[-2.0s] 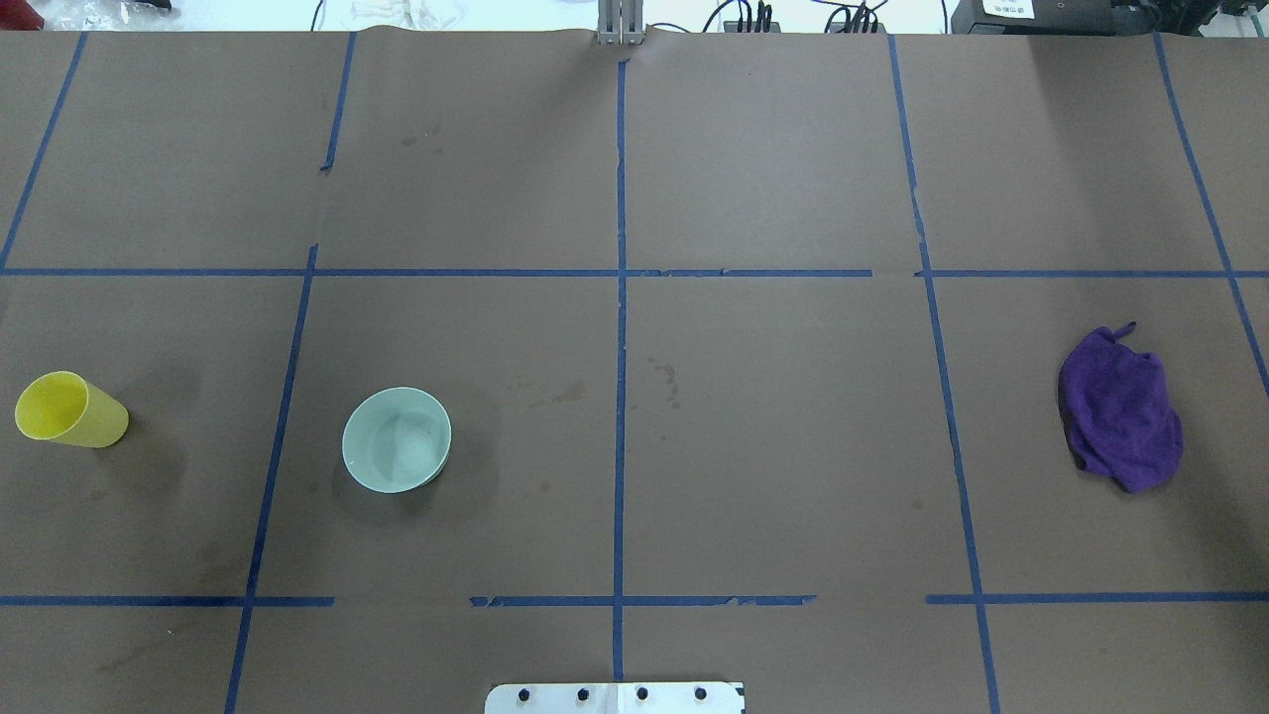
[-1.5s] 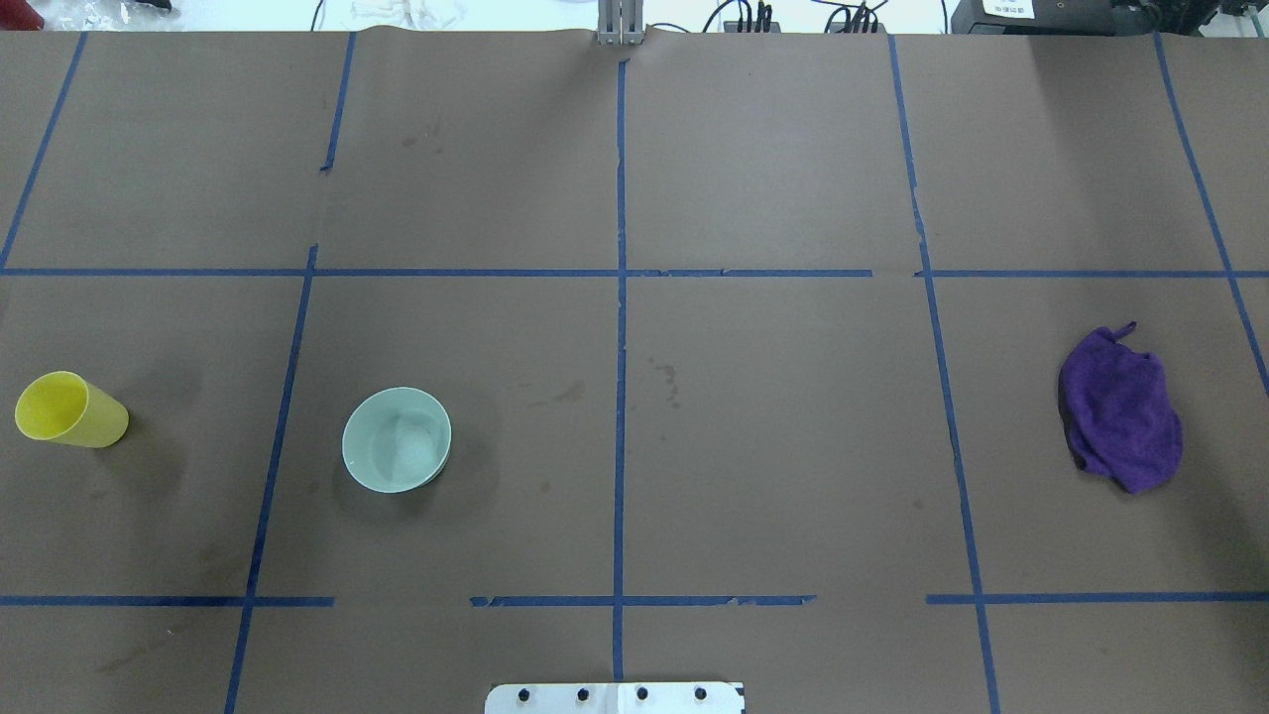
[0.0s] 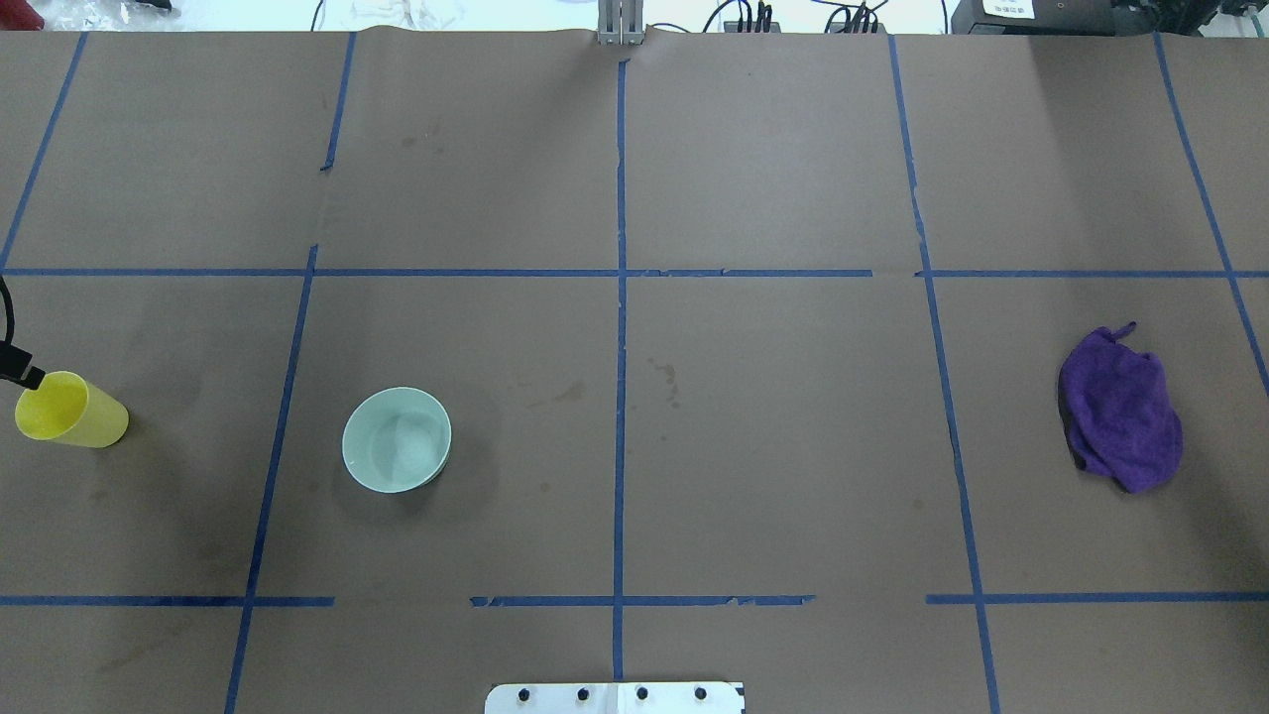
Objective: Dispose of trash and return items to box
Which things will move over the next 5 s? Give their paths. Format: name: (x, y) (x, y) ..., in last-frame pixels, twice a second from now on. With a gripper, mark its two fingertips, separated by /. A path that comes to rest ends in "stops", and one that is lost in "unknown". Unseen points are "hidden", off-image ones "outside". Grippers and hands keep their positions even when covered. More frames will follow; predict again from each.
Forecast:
yellow cup: (71, 411) (71, 411) (71, 411) (69, 413) (42, 353) hidden hidden hidden hidden hidden hidden
left gripper: (42, 381)/(0, 393) (46, 401)/(8, 411) (51, 413)/(19, 420) (48, 409)/(34, 415) (10, 349)/(0, 355) outside outside outside outside outside outside

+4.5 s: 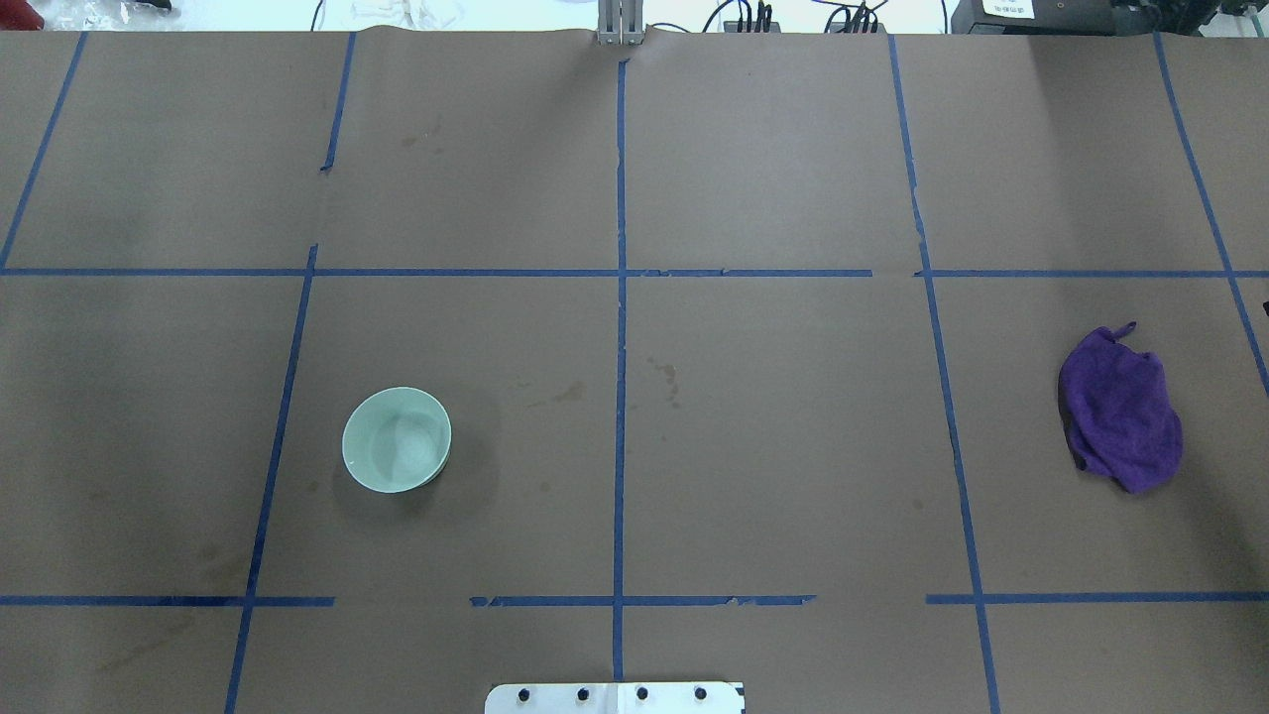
purple cloth: (1120, 409) (1120, 409) (1120, 409) (1120, 409) (1120, 409) (1120, 407) (1111, 395) (1204, 355) hidden hidden hidden
left gripper: outside outside outside outside outside outside outside (168, 221)/(81, 235) (223, 259)/(134, 273) (247, 288)/(156, 300) (294, 347)/(206, 352)
right gripper: (1265, 309)/(1267, 317) (1255, 312)/(1267, 320) (1208, 320)/(1266, 328) (1165, 352)/(1231, 358) (1122, 383)/(1197, 388) (1115, 390)/(1155, 393) (1140, 371)/(1156, 373) (1257, 341)/(1267, 345) outside outside outside

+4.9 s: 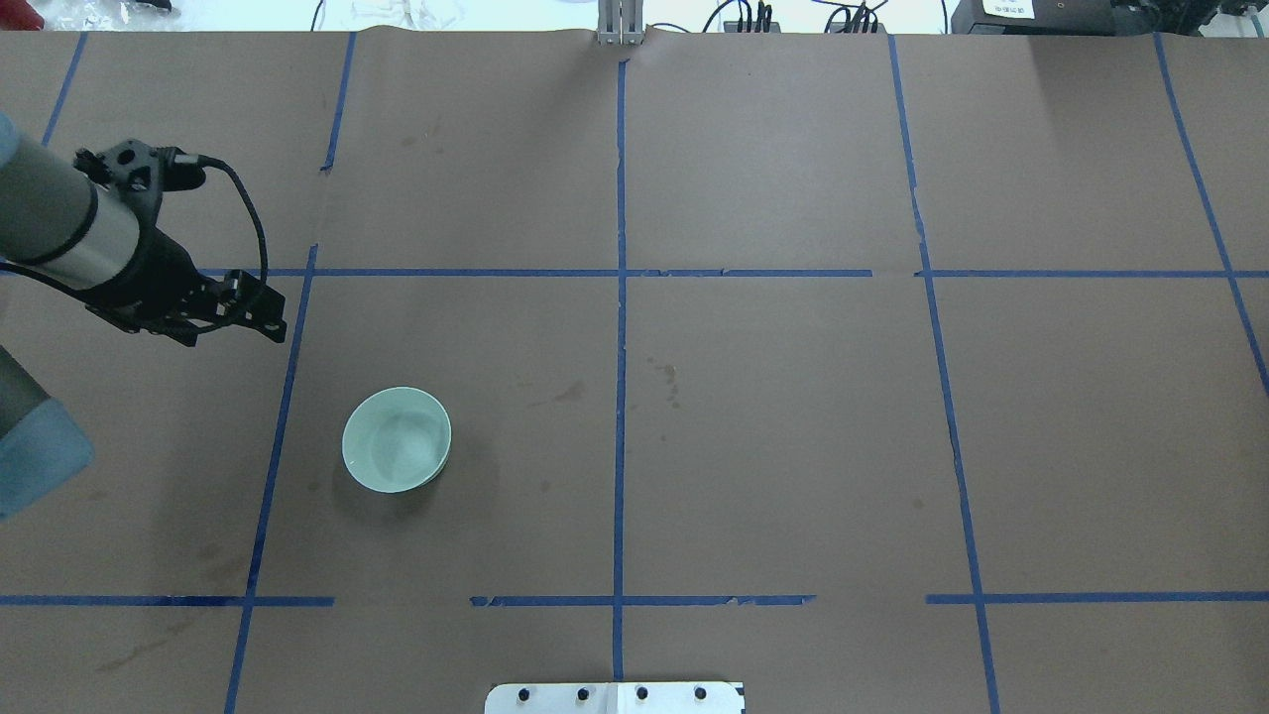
pale green bowl: (397, 440) (397, 440) (397, 440) (389, 430) (360, 391) hidden hidden hidden hidden hidden hidden
left gripper: (283, 333)/(194, 339) (343, 411)/(263, 411) (383, 443)/(321, 441) (362, 435)/(342, 433) (319, 388)/(303, 386) outside outside outside outside outside outside

